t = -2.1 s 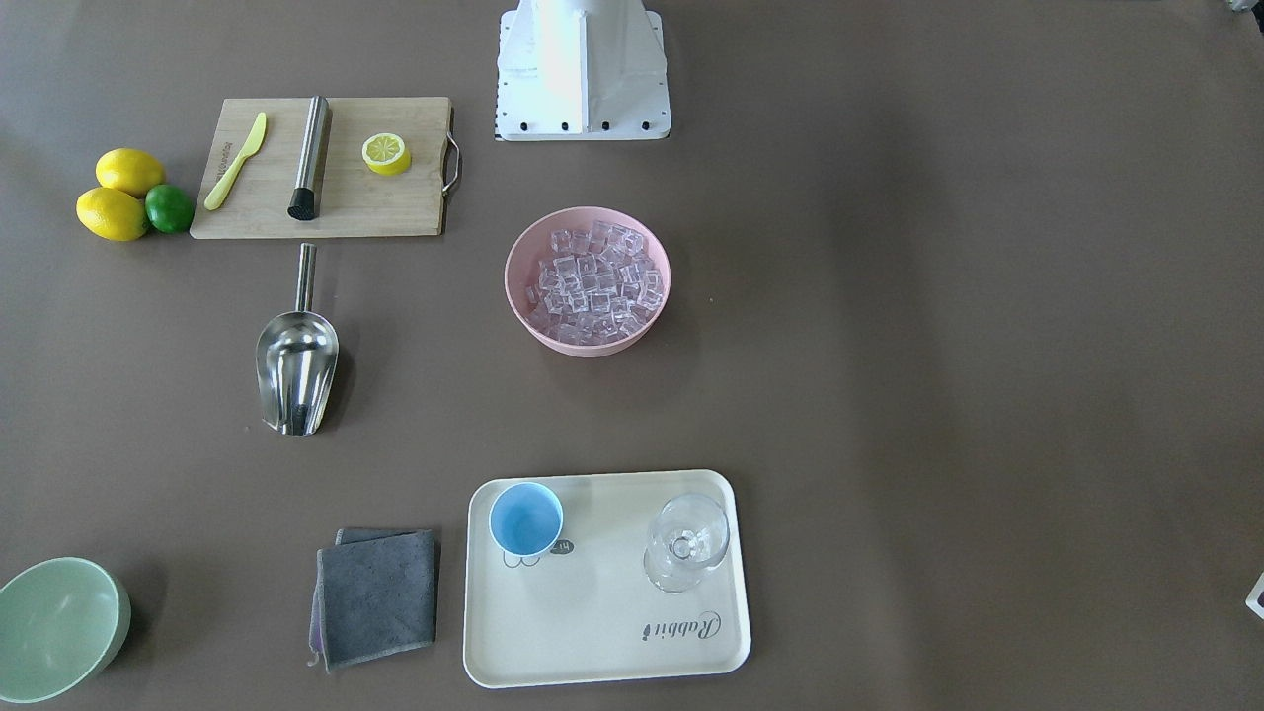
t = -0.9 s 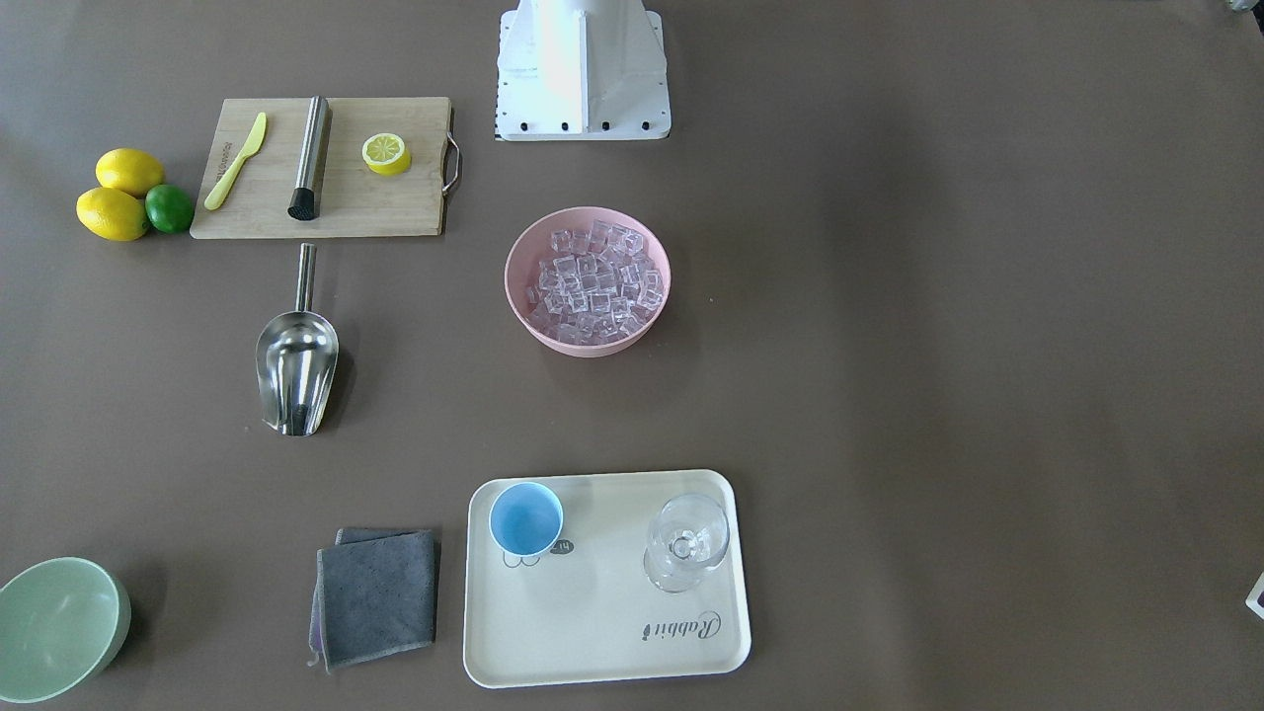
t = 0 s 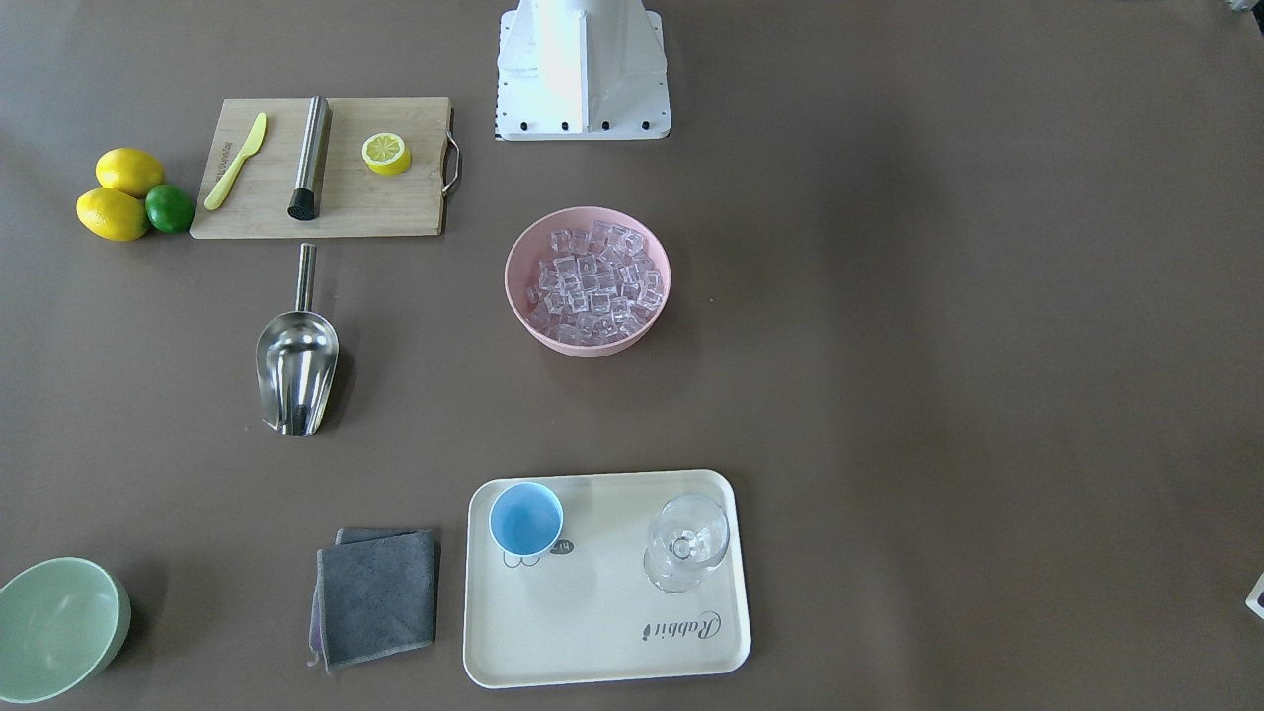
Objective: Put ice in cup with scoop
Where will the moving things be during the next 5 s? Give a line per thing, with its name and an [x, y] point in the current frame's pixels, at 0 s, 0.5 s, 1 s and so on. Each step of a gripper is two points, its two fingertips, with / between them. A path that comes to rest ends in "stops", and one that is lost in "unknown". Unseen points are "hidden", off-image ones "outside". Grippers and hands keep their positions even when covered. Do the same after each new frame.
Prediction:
robot's left gripper: outside/[1256, 199] [1192, 258]/[1129, 210] [1098, 288]/[1044, 230] [1050, 304]/[999, 243] [1014, 316]/[966, 255] [997, 333]/[950, 272] [885, 340]/[847, 281] [837, 333]/[804, 272] [801, 318]/[774, 257] [777, 316]/[751, 255] [755, 312]/[732, 255]
robot's right gripper: outside outside [91, 268]/[6, 274] [226, 271]/[145, 278] [301, 258]/[226, 266] [331, 263]/[259, 269] [334, 267]/[266, 272] [337, 271]/[271, 276] [337, 271]/[278, 276] [328, 273]/[291, 275] [329, 273]/[292, 274]

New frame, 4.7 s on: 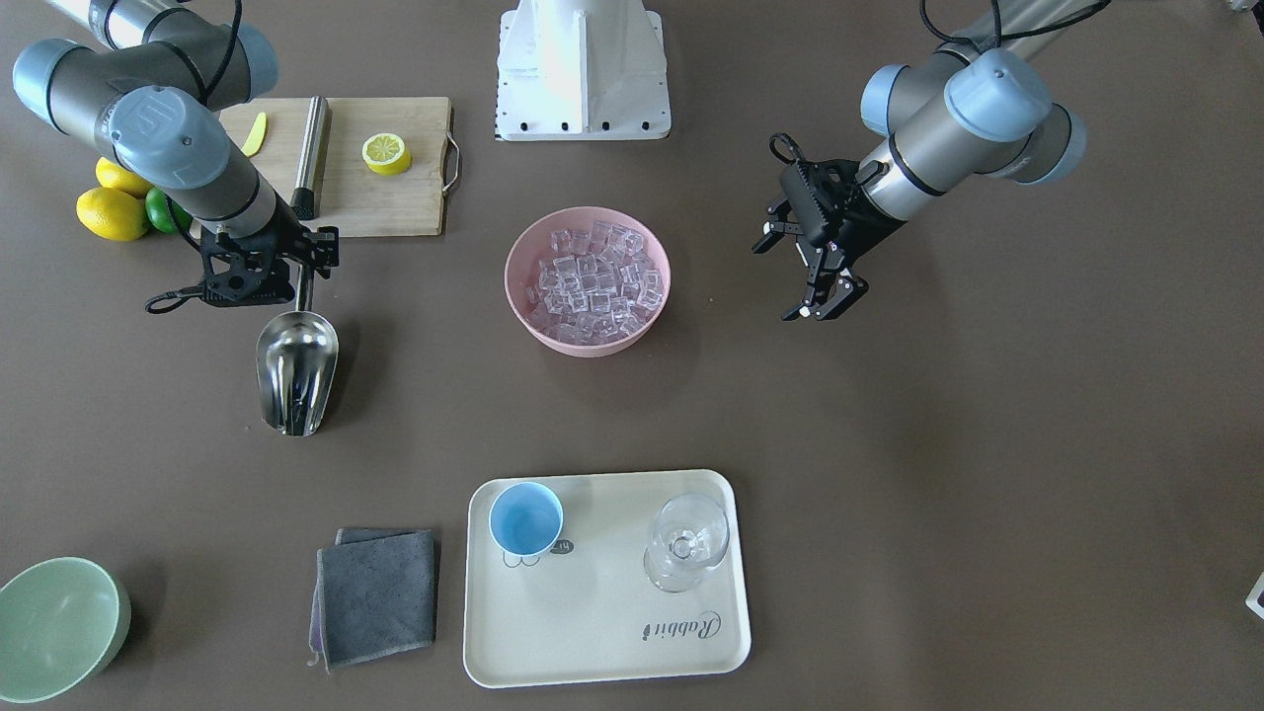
metal scoop: [298, 354] [300, 353] [301, 352] [302, 351] [294, 345] [285, 330] [275, 311] [265, 292] [404, 232] [502, 196] [519, 196]
robot's left gripper: [774, 315]/[749, 254] [744, 306]/[722, 252] [738, 310]/[721, 259] [734, 327]/[716, 277] [725, 323]/[708, 272] [719, 322]/[706, 269] [713, 331]/[699, 277] [694, 317]/[686, 263] [701, 316]/[694, 260] [703, 320]/[695, 264] [691, 317]/[685, 262]
robot's right gripper: [329, 272]/[291, 274] [328, 273]/[292, 274] [326, 272]/[302, 273] [324, 261]/[308, 262] [265, 266]/[247, 268] [239, 257]/[221, 262] [167, 228]/[149, 237] [217, 189]/[199, 201] [368, 117]/[353, 130] [451, 91]/[436, 102] [468, 72]/[452, 81]

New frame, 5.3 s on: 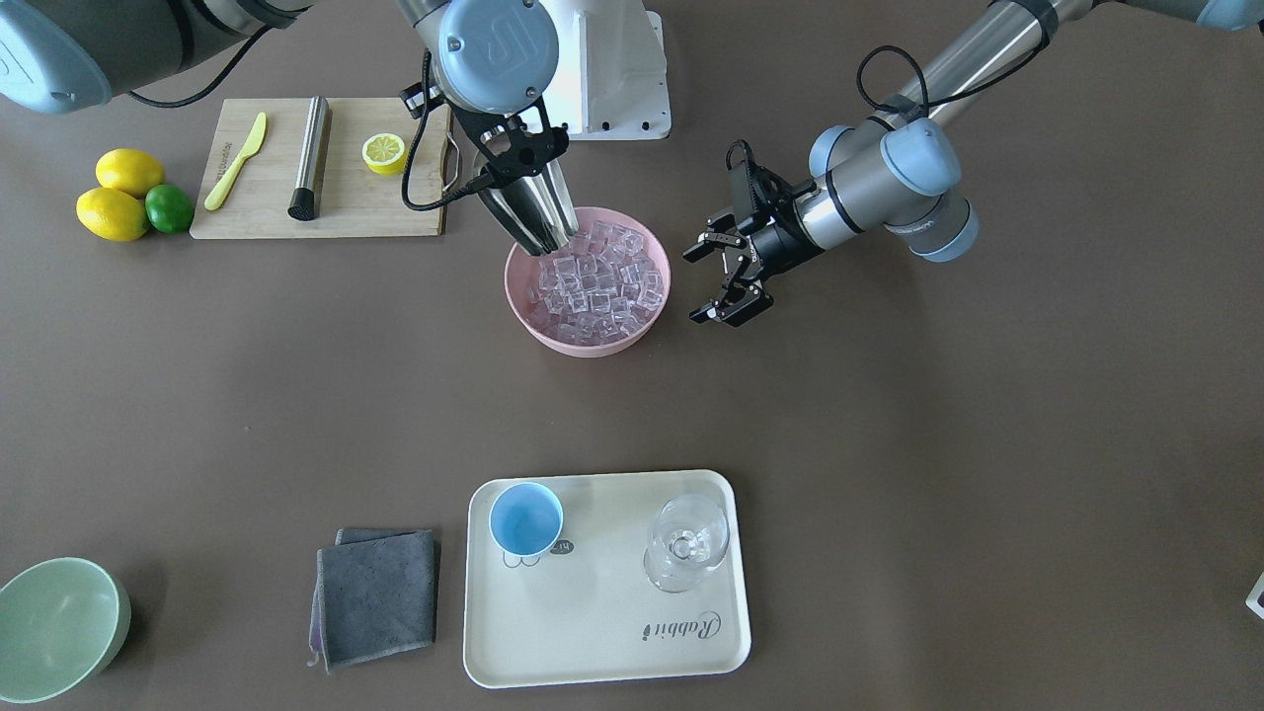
metal scoop: [529, 196] [538, 194] [540, 196] [538, 199] [541, 203] [549, 222] [552, 236] [554, 246] [555, 257] [560, 250] [565, 243]
robot's right gripper: [473, 63]/[457, 71] [488, 72]/[472, 80] [484, 83]/[468, 90] [488, 82]/[471, 89] [493, 90]/[477, 97] [504, 124]/[490, 132] [507, 153]/[494, 162] [493, 167]/[480, 177] [479, 167]/[468, 178] [484, 172]/[474, 183] [481, 187]/[472, 199]

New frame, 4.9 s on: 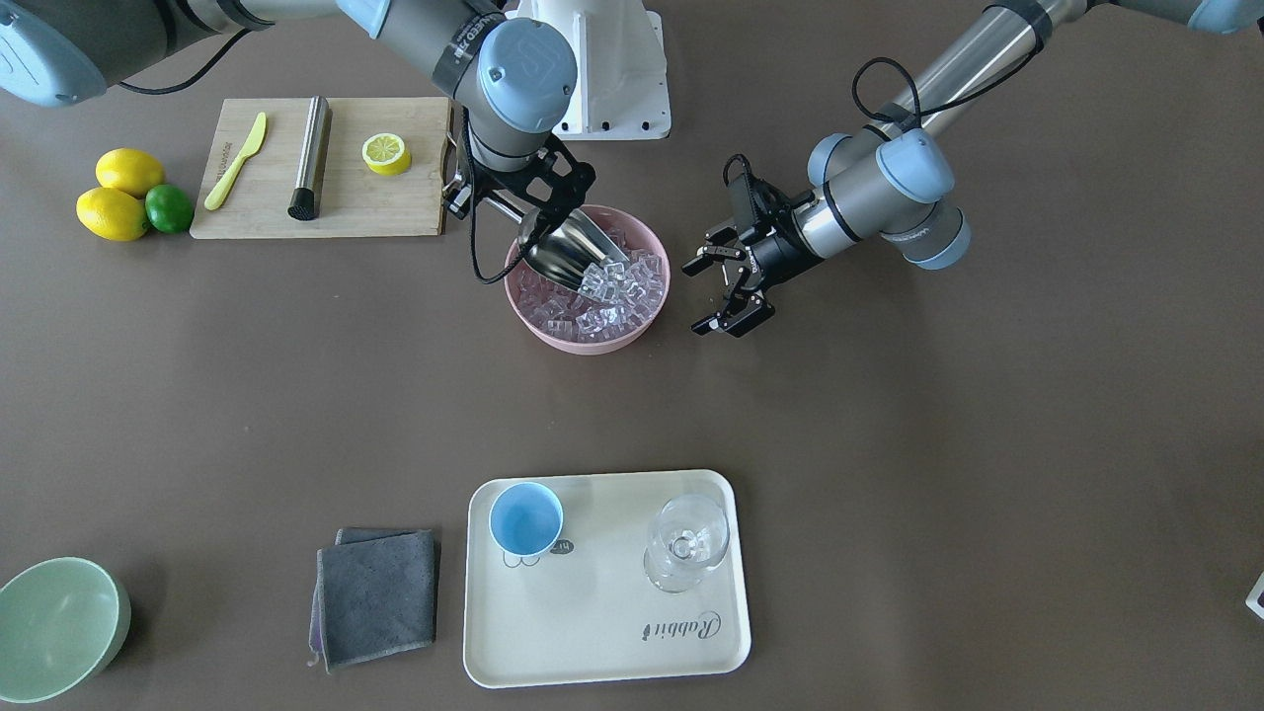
metal scoop: [565, 245] [563, 233] [561, 221] [558, 210] [538, 225] [518, 239] [498, 253] [470, 271] [442, 289] [451, 340] [480, 370]
clear ice cubes: [602, 278] [603, 263] [604, 247] [602, 234] [573, 248] [543, 261] [513, 275] [484, 296] [454, 317] [458, 361] [486, 390]
robot's left gripper: [693, 329]/[684, 275] [693, 329]/[684, 275] [693, 329]/[684, 275] [693, 329]/[684, 275] [692, 327]/[683, 273] [695, 322]/[685, 268] [695, 326]/[684, 272] [712, 314]/[699, 260] [770, 296]/[750, 242] [843, 293]/[814, 238] [973, 284]/[933, 224]
robot's right gripper: [482, 186]/[473, 199] [474, 194]/[466, 207] [472, 198]/[465, 211] [470, 188]/[464, 201] [467, 182]/[461, 195] [466, 178]/[458, 190] [439, 210]/[425, 221] [425, 217]/[408, 223] [422, 229]/[405, 234] [462, 264]/[444, 268] [506, 282]/[488, 285]

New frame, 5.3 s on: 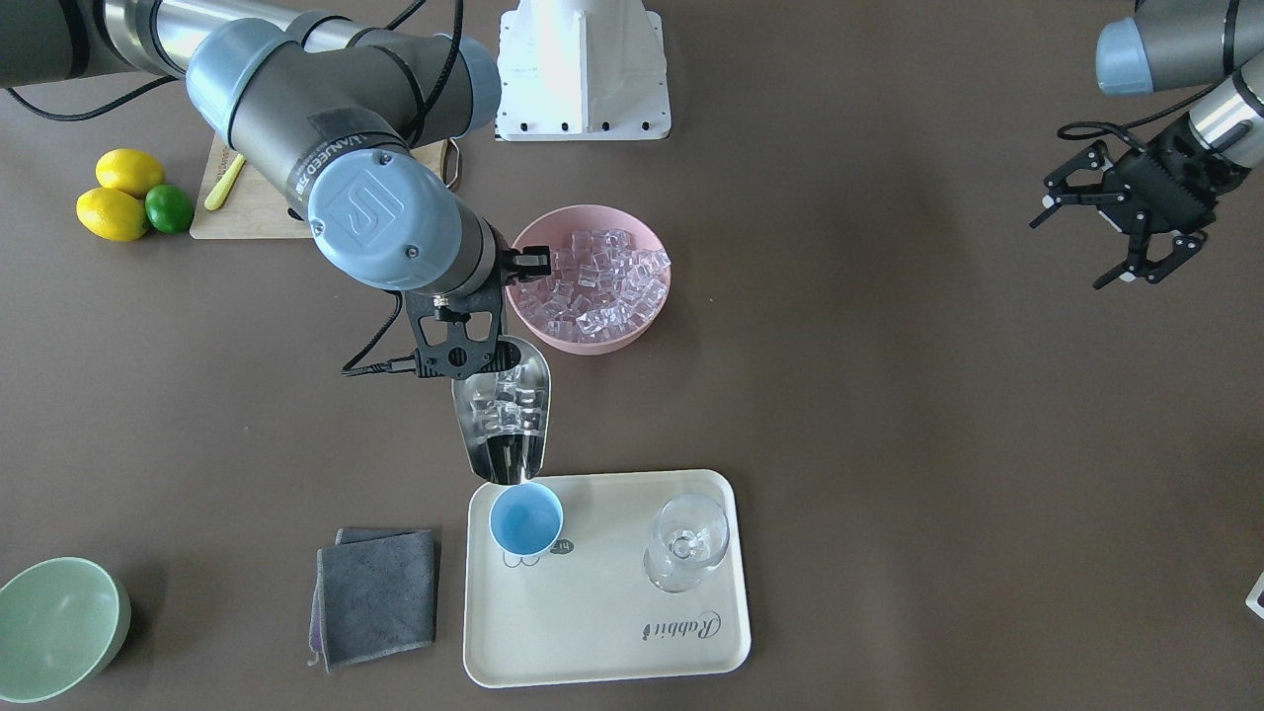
metal scoop: [500, 389] [506, 394] [513, 398] [518, 397] [524, 396] [525, 393] [524, 390] [521, 389] [518, 388] [432, 336] [375, 325]
clear ice cubes: [504, 409] [508, 415] [513, 422] [519, 427] [526, 433] [525, 449] [526, 481] [533, 529] stops
robot's left gripper: [1079, 284]/[1024, 229] [1209, 261]/[1140, 226] outside/[1216, 233] outside/[1231, 234] outside/[1231, 230] outside/[1234, 229] outside/[1240, 229] outside/[1241, 228] outside/[1241, 228] outside/[1239, 220] outside/[1238, 217]
robot's right gripper: [511, 275]/[493, 277] [523, 271]/[504, 272] [531, 277]/[512, 277] [541, 274]/[521, 274] [548, 268]/[529, 267] [548, 267]/[529, 266] [546, 267]/[527, 266] [545, 266]/[526, 265] [534, 258]/[515, 258] [453, 219]/[435, 220] [367, 191]/[349, 193]

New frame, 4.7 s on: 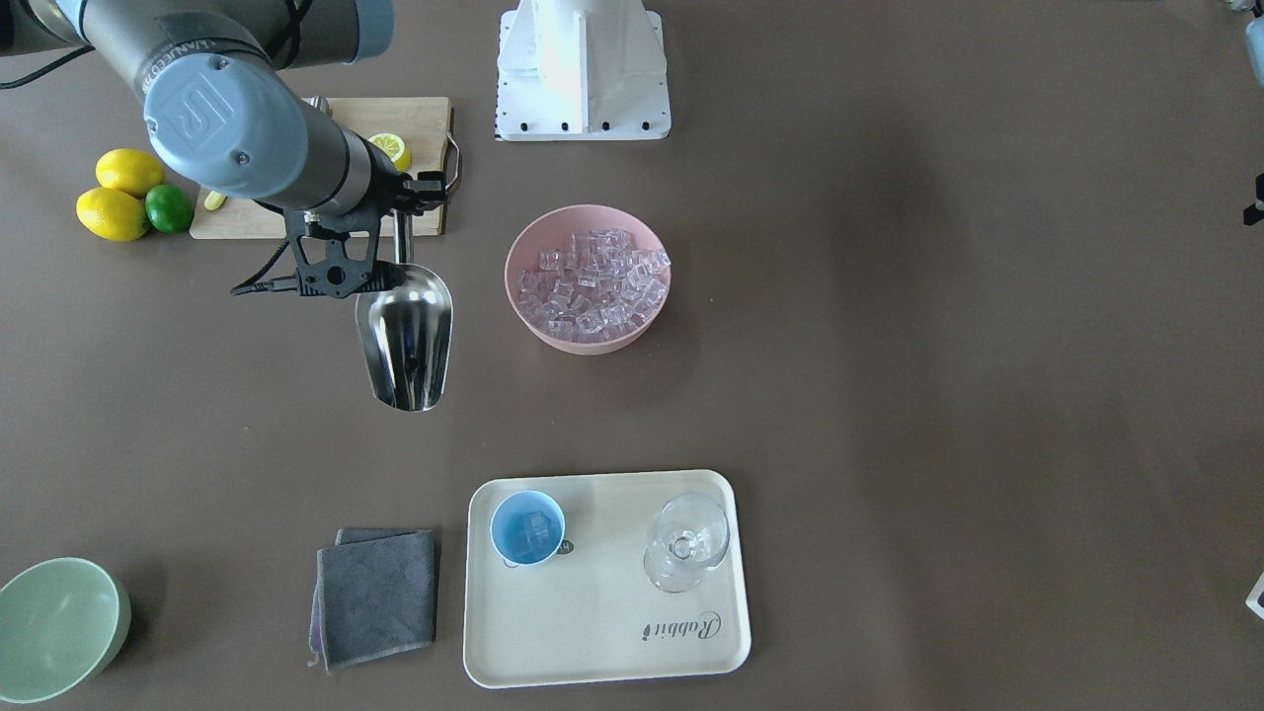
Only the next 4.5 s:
metal scoop: [405, 320] [362, 327] [319, 335] [279, 342] [290, 340] [302, 338] stops
robot's right gripper: [422, 207]/[404, 209] [350, 195]/[332, 197] [305, 233]/[288, 234] [304, 258]/[288, 259] [322, 259]/[307, 259] [328, 256]/[312, 256] [329, 256]/[314, 256] [347, 254]/[299, 256] [355, 253]/[287, 256] [355, 253]/[288, 256]

